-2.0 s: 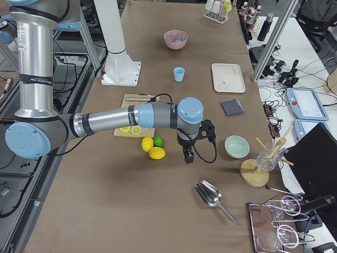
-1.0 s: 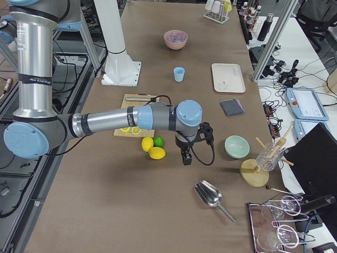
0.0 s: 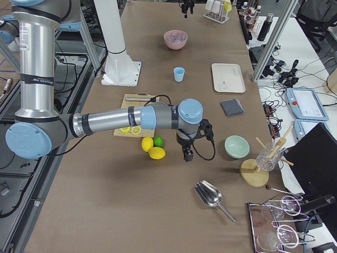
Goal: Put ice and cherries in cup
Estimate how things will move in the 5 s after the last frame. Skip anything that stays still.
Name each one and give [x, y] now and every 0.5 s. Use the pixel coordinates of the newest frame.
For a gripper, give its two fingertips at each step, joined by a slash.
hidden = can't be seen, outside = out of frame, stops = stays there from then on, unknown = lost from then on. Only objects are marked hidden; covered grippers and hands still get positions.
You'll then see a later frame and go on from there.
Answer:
robot's left gripper: [191, 20]/[185, 24] [186, 31]/[180, 35] [183, 37]/[178, 40] [182, 39]/[177, 42] [181, 42]/[176, 45] [181, 42]/[176, 45] [181, 42]/[176, 45] [181, 42]/[177, 45] [180, 43]/[178, 44] [181, 41]/[179, 42] [182, 36]/[180, 37]

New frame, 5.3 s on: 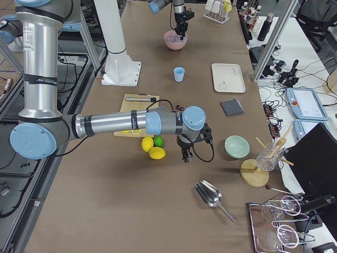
clear ice cube: [182, 38] [180, 51] [179, 63] hidden hidden hidden hidden hidden hidden hidden hidden
robot's left gripper: [184, 41]/[182, 42] [182, 55]/[180, 57] [178, 65]/[176, 66] [179, 65]/[175, 69] [185, 50]/[179, 55] [185, 36]/[180, 40] [184, 35]/[179, 39] [180, 40]/[176, 44] [179, 41]/[175, 45] [180, 42]/[175, 46] [179, 43]/[176, 46]

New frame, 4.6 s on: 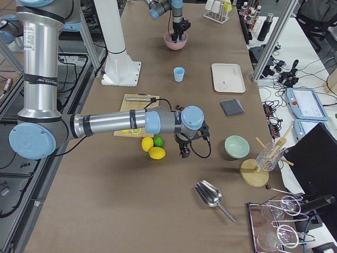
robot's left gripper: [180, 42]/[175, 46] [179, 43]/[176, 45] [179, 42]/[177, 43] [181, 41]/[180, 42] [182, 48]/[181, 49] [181, 62]/[181, 63] [183, 67]/[182, 68] [187, 47]/[183, 52] [186, 34]/[180, 39] [185, 35]/[179, 40] [184, 38]/[179, 42]

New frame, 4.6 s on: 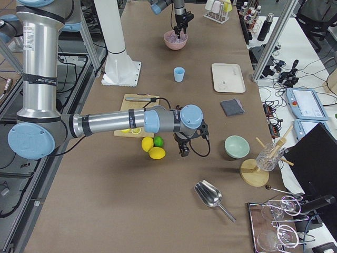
robot's left gripper: [185, 36]/[179, 40] [183, 39]/[178, 43] [182, 41]/[177, 44] [181, 43]/[178, 45] [179, 44]/[179, 44] [180, 43]/[179, 44] [182, 39]/[176, 44] [181, 42]/[176, 46] [181, 42]/[176, 46] [181, 43]/[177, 46] [183, 43]/[179, 46]
robot's right gripper: [176, 136]/[181, 153] [176, 136]/[181, 152] [176, 136]/[181, 152] [176, 136]/[181, 153] [176, 136]/[181, 153] [175, 137]/[180, 153] [175, 137]/[180, 153] [173, 138]/[178, 154] [171, 138]/[176, 155] stops

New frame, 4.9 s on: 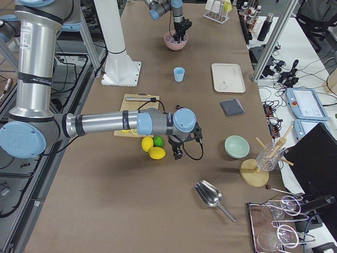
robot's left gripper: [182, 43]/[179, 46] [182, 44]/[181, 45] [185, 40]/[183, 41] [184, 50]/[183, 51] [181, 62]/[180, 64] [180, 68]/[179, 70] [185, 65]/[182, 70] [191, 48]/[187, 53] [191, 39]/[187, 44] [192, 32]/[187, 37] [192, 30]/[188, 35]
robot's right gripper: [170, 138]/[175, 155] [170, 138]/[175, 155] [170, 138]/[175, 154] [171, 136]/[176, 152] [174, 129]/[180, 145] [176, 121]/[182, 135] [179, 105]/[183, 117] [178, 98]/[182, 108] [176, 100]/[178, 108] [177, 103]/[178, 109] [179, 102]/[179, 108]

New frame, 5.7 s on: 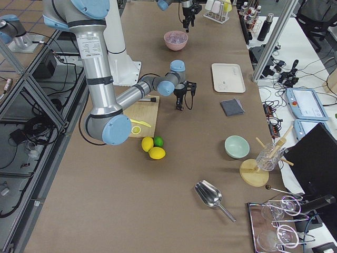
dark red cherries: [180, 108] [180, 98] [181, 88] [179, 78] [176, 69] [177, 69] hidden hidden hidden hidden hidden
robot's left gripper: [192, 29]/[187, 34] [192, 29]/[188, 34] [193, 21]/[187, 26] [191, 16]/[186, 21] [191, 16]/[186, 20] [191, 15]/[186, 20] [191, 15]/[186, 20] [190, 13]/[186, 18] [189, 3]/[186, 8] outside/[183, 2] outside/[181, 1]
robot's right gripper: [181, 105]/[180, 108] [180, 106]/[180, 107] [182, 93]/[182, 93] [179, 72]/[179, 73] [176, 67]/[176, 68] [176, 67]/[176, 67] [179, 67]/[179, 68] [185, 67]/[185, 74] [196, 95]/[199, 107] [191, 145]/[198, 160] [182, 167]/[190, 184]

